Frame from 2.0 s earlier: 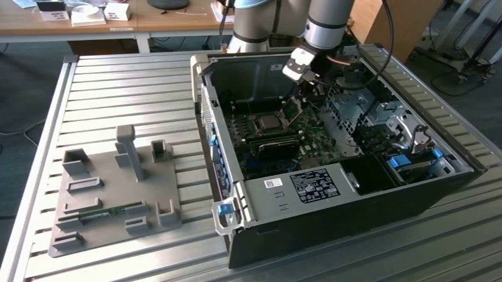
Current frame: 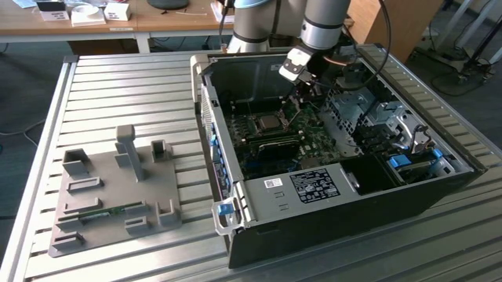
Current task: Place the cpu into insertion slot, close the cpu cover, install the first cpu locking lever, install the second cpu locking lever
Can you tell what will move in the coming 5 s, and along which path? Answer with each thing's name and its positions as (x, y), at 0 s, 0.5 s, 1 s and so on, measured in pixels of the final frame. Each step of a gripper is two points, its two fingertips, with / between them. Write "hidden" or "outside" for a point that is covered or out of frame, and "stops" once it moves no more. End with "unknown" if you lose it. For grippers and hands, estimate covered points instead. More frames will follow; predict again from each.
metal CPU socket cover: (289, 111) (288, 111) (287, 110) (286, 110) (286, 110) (283, 112) (280, 115) (276, 117) (273, 120) stops
gripper: (300, 107)/(300, 107) (299, 108)/(299, 107) (297, 108)/(297, 108) (295, 108)/(295, 108) (294, 109)/(294, 108) (294, 109)/(294, 108) (293, 109)/(293, 109) stops

